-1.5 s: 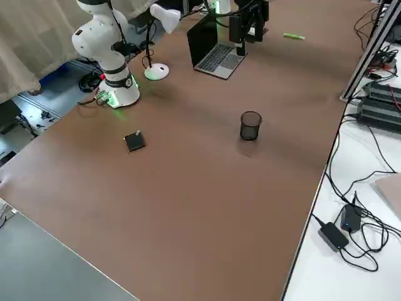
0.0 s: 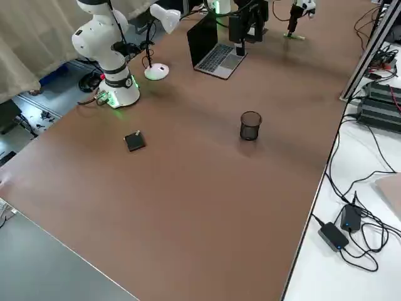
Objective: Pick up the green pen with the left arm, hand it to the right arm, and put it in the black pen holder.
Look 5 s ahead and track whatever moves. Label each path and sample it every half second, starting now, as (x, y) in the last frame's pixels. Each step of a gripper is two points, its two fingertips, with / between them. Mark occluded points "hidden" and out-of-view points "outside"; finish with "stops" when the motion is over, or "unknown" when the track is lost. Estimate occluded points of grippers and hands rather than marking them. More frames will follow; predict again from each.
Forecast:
green pen: (294, 36) (294, 36) (294, 36) (305, 27) (317, 17) (321, 10) (316, 7) (310, 5) (306, 4) (303, 5) (301, 7)
left gripper: (241, 55)/(259, 41) (241, 55)/(259, 41) (240, 55)/(258, 41) (240, 55)/(258, 42) (240, 56)/(258, 42) (240, 56)/(258, 42) (240, 56)/(258, 42) (240, 55)/(258, 42) (240, 55)/(258, 41) (241, 55)/(259, 41) (251, 46)/(266, 31)
right gripper: (289, 37)/(291, 32) (288, 38)/(289, 33) (286, 38)/(287, 34) (296, 29)/(297, 25) (305, 19)/(307, 16) (310, 13)/(311, 9) (306, 9)/(308, 6) (302, 6)/(305, 4) (299, 5)/(303, 2) (298, 7)/(303, 4) (296, 9)/(301, 6)

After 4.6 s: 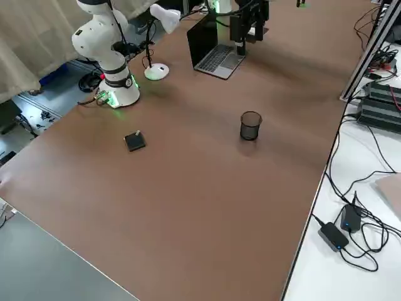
green pen: (303, 5) (301, 8) (298, 11) stops
left gripper: (241, 55)/(259, 41) (254, 43)/(268, 28) (266, 32)/(277, 16) (275, 26)/(287, 10) (281, 23)/(298, 9) (288, 20)/(310, 8) (291, 21)/(311, 12) (292, 23)/(309, 16) (293, 23)/(309, 17) stops
right gripper: (298, 7)/(303, 4) (296, 10)/(301, 7) (294, 13)/(299, 10) (293, 15)/(298, 11) stops

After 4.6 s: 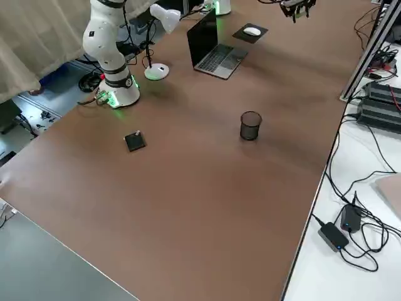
green pen: (297, 13) (297, 13) (298, 13) (298, 14) (297, 21) (288, 51) (280, 77) (273, 93) (267, 106) (260, 115) (255, 122)
left gripper: (294, 23)/(308, 17) (296, 22)/(305, 18) (298, 21)/(304, 19) (300, 22)/(305, 19) (301, 28)/(305, 24) (294, 54)/(296, 50) (287, 77)/(287, 72) (280, 93)/(279, 88) (272, 105)/(271, 100) (269, 114)/(265, 108) (267, 119)/(262, 114)

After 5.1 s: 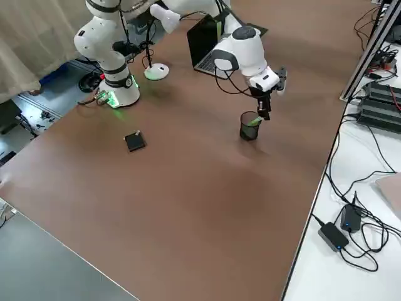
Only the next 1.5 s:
left gripper: (267, 120)/(261, 115) (276, 91)/(272, 86) (261, 71)/(265, 63) (241, 54)/(253, 41)

